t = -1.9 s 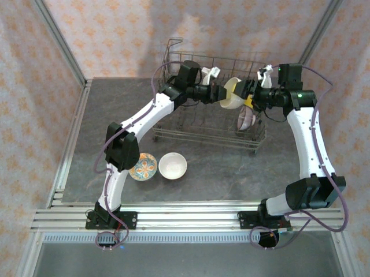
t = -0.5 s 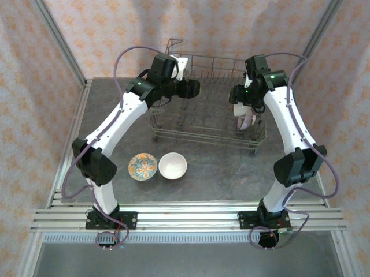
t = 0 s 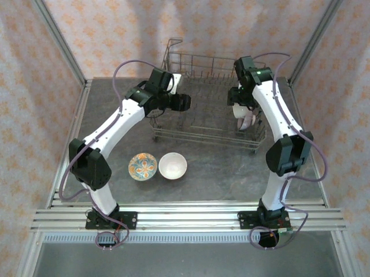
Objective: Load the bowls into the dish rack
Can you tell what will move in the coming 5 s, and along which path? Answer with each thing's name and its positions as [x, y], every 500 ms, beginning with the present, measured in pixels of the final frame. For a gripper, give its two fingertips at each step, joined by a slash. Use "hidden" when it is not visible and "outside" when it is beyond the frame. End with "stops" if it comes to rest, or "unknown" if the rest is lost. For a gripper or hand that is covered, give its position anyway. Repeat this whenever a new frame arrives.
cream white bowl: [240, 107] [238, 109] [238, 106] [233, 104] [230, 110] [228, 112] [226, 115] stops
robot's left gripper: [176, 101]/[188, 103] [173, 100]/[185, 102] [173, 103]/[185, 104] [171, 104]/[183, 105] [169, 104]/[182, 105] [170, 103]/[182, 105] [168, 103]/[181, 104] [168, 103]/[180, 104] [168, 103]/[180, 104] [168, 103]/[180, 105] [161, 108]/[173, 109]
robot's right gripper: [233, 103]/[248, 104] [231, 105]/[246, 106] [232, 103]/[247, 103] [226, 100]/[241, 100] [223, 107]/[237, 107] [219, 111]/[232, 112] [218, 113]/[232, 114] [218, 113]/[232, 116] [220, 112]/[235, 114] [222, 109]/[239, 112] [224, 103]/[242, 105]

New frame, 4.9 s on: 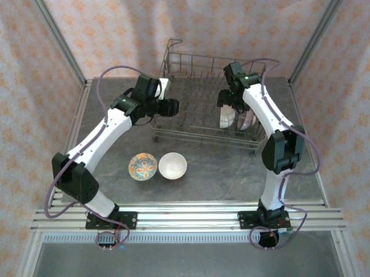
robot's left gripper: [164, 105]/[177, 107] [141, 137]/[153, 138] [135, 156]/[144, 157] [133, 154]/[140, 156] [135, 155]/[141, 156] [136, 156]/[141, 157] [136, 158]/[140, 159] [138, 157]/[140, 157] [140, 155]/[140, 155] [135, 155]/[142, 156] [138, 158]/[141, 159]
robot's right gripper: [223, 105]/[241, 107] [225, 98]/[244, 100] [223, 107]/[242, 108] [224, 109]/[243, 110] [223, 108]/[241, 109] [221, 107]/[239, 108] [220, 107]/[237, 108] [219, 108]/[237, 109] [217, 108]/[235, 109] stops

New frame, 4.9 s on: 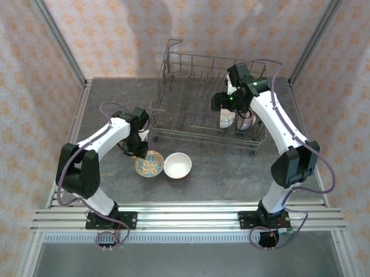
orange and blue floral bowl: [149, 164] [150, 162] [152, 161] [152, 159] [152, 154] [154, 145] [165, 128] [175, 111] [188, 99] [197, 85] [206, 83]
robot's left gripper: [138, 158]/[142, 158] [139, 159]/[140, 160] [140, 156]/[140, 156] [141, 155]/[141, 155] [140, 151]/[140, 151] [140, 141]/[141, 141] [146, 125]/[146, 125] [160, 109]/[160, 109] [173, 98]/[173, 98] [183, 86]/[183, 86] [193, 84]/[193, 84]
robot's right gripper: [215, 107]/[233, 108] [215, 108]/[232, 109] [214, 108]/[232, 109] [213, 109]/[230, 110] [212, 109]/[229, 109] [210, 103]/[227, 104] [206, 97]/[223, 100] [210, 84]/[223, 94] [211, 77]/[220, 89] [212, 81]/[220, 92] [213, 79]/[220, 88]

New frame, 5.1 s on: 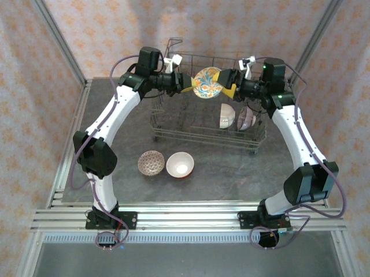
orange and blue floral bowl: [208, 83] [210, 80] [217, 81] [215, 81] [215, 80] [215, 81] [215, 84] [216, 90] [216, 95] [214, 99] [211, 102]
robot's left gripper: [195, 84]/[195, 84] [197, 82]/[197, 82] [203, 83]/[203, 83] [202, 83]/[202, 83] [202, 83]/[202, 83] [202, 83]/[202, 83] [202, 87]/[202, 87] [199, 88]/[202, 85] [181, 83]/[189, 82] [151, 92]/[162, 91] [147, 95]/[157, 95]
robot's right gripper: [213, 79]/[220, 88] [214, 80]/[221, 90] [215, 79]/[221, 88] [215, 80]/[220, 89] [216, 79]/[221, 87] [217, 80]/[221, 87] [217, 83]/[222, 90] [216, 92]/[223, 99] [211, 92]/[222, 97] [207, 97]/[220, 97] [204, 99]/[217, 98]

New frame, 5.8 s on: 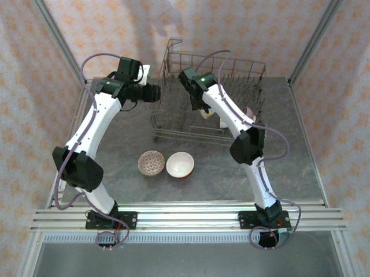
orange and blue floral bowl: [207, 107] [205, 110] [204, 112] stops
brown lattice patterned bowl: [151, 163] [151, 163] [151, 163] [151, 163] [151, 163] [151, 163] [151, 163] [151, 163] [151, 162] [152, 156] [151, 144]
robot's left gripper: [147, 94]/[158, 94] [148, 96]/[158, 96] [147, 99]/[157, 99] [147, 102]/[157, 102] [148, 102]/[157, 101] [139, 106]/[149, 105] [131, 152]/[140, 149] [134, 168]/[143, 163] [142, 165]/[147, 163] [144, 163]/[145, 162] [138, 153]/[140, 152]
robot's right gripper: [201, 106]/[213, 104] [199, 107]/[211, 106] [199, 110]/[211, 109] [200, 111]/[211, 112] [198, 109]/[214, 110] [195, 99]/[215, 99] [198, 93]/[218, 91] [202, 96]/[223, 95] [201, 98]/[222, 97] stops

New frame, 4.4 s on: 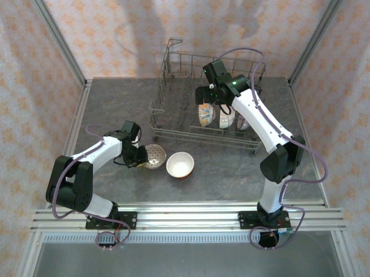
brown lattice patterned bowl: [153, 157] [149, 150] [157, 121] [167, 99] [180, 86] [193, 74] [193, 75] [194, 76] [196, 79] [200, 83] [199, 88]
robot's left gripper: [144, 163]/[146, 162] [139, 156]/[140, 156] [142, 130]/[143, 130] [167, 96]/[168, 95] [182, 85]/[183, 84] [192, 81]/[192, 81] [193, 82]/[193, 81] [192, 82]/[193, 82] [190, 84]/[192, 82] [186, 86]/[191, 82] [161, 75]/[171, 73]
robot's right gripper: [201, 98]/[222, 97] [200, 99]/[220, 98] [199, 84]/[217, 89] [194, 71]/[207, 77] [193, 76]/[205, 82] [192, 75]/[203, 81] [195, 73]/[204, 78] [196, 73]/[203, 78] [196, 76]/[204, 81] [199, 80]/[209, 85] [190, 80]/[204, 82]

